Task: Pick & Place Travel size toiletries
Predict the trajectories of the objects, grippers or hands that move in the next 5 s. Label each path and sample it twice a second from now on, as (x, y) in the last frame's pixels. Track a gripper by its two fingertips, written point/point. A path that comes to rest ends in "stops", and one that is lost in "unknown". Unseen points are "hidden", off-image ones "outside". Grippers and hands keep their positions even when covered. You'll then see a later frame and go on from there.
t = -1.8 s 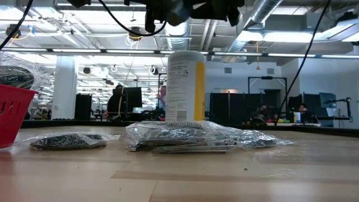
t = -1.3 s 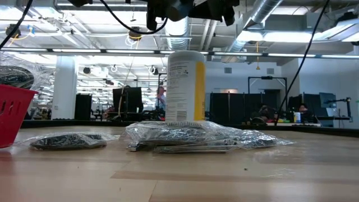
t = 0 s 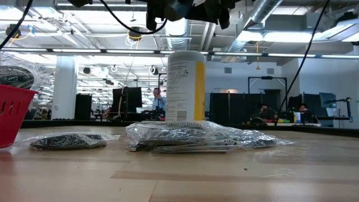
small dark bottle with gray cap: (179, 6) (176, 2) (174, 1) hidden hidden hidden hidden (185, 1) (195, 1) hidden hidden
robot's left gripper: (196, 2)/outside outside outside outside outside outside outside outside outside outside outside
robot's right gripper: outside/(182, 16) outside/(181, 8) outside outside outside outside outside outside outside outside/(332, 6) outside

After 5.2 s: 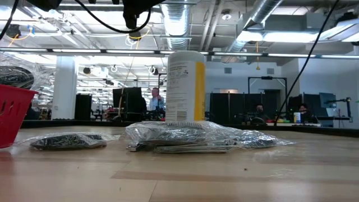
robot's left gripper: outside outside outside outside outside outside (173, 43)/(176, 27) (175, 89)/(182, 78) (173, 107)/(180, 99) (168, 113)/(176, 106) (176, 131)/(183, 126)
robot's right gripper: outside outside outside outside outside outside outside outside outside outside outside/(358, 8)

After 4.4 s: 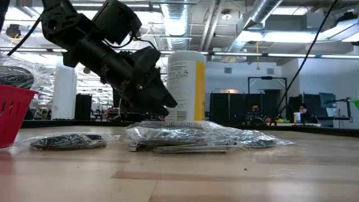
bag of white cotton balls: hidden hidden hidden hidden (191, 111) (168, 73) (128, 37) (76, 1) hidden hidden hidden
robot's left gripper: (169, 113)/(176, 106) (172, 132)/(179, 127) (177, 132)/(182, 128) (179, 130)/(179, 130) (178, 95)/(178, 95) (158, 53)/(158, 53) outside outside outside outside outside
robot's right gripper: outside outside/(358, 8) outside outside/(353, 7) outside/(340, 9) outside/(339, 9) outside/(337, 10) outside/(333, 10) outside/(333, 10) outside/(328, 11) outside/(328, 11)

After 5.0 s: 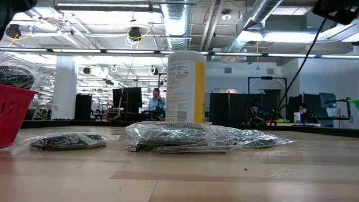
robot's left gripper: outside outside outside outside outside outside outside (36, 34)/(26, 17) (88, 50)/(81, 35) (135, 92)/(131, 80) (150, 108)/(147, 97)
robot's right gripper: outside/(328, 11) outside/(328, 11) outside/(323, 12) outside/(323, 12) outside/(322, 12) outside/(315, 14) outside/(308, 18) outside/(307, 14) stops

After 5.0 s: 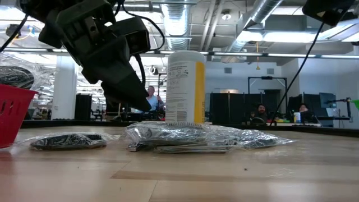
plastic-wrapped round mirror: (167, 132) (167, 132) (171, 127) (172, 135) (173, 135) (172, 136) (172, 136) (165, 118) (175, 130) (162, 108) (114, 71)
robot's left gripper: (150, 108)/(147, 97) (155, 114)/(153, 104) (162, 129)/(161, 121) (167, 122)/(166, 116) (170, 121)/(170, 116) (165, 127)/(163, 121) (159, 131)/(157, 124) (151, 142)/(150, 141) (157, 125)/(157, 125) (149, 82)/(149, 82) (104, 22)/(104, 22)

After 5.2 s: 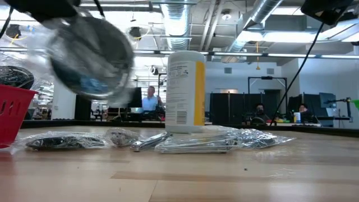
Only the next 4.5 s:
plastic-wrapped round mirror: (90, 58) (31, 34) (4, 30) (1, 64) (1, 77) (2, 82) stops
robot's left gripper: (78, 19)/(78, 19) outside outside outside outside outside (35, 31)/(21, 17) (67, 2)/outside outside outside
robot's right gripper: outside/(305, 13) outside/(305, 13) outside/(303, 13) outside/(303, 14) outside/(303, 13) outside/(297, 15) (264, 65)/(265, 71) (257, 88)/(261, 90) (248, 121)/(253, 120) (244, 130)/(248, 129)

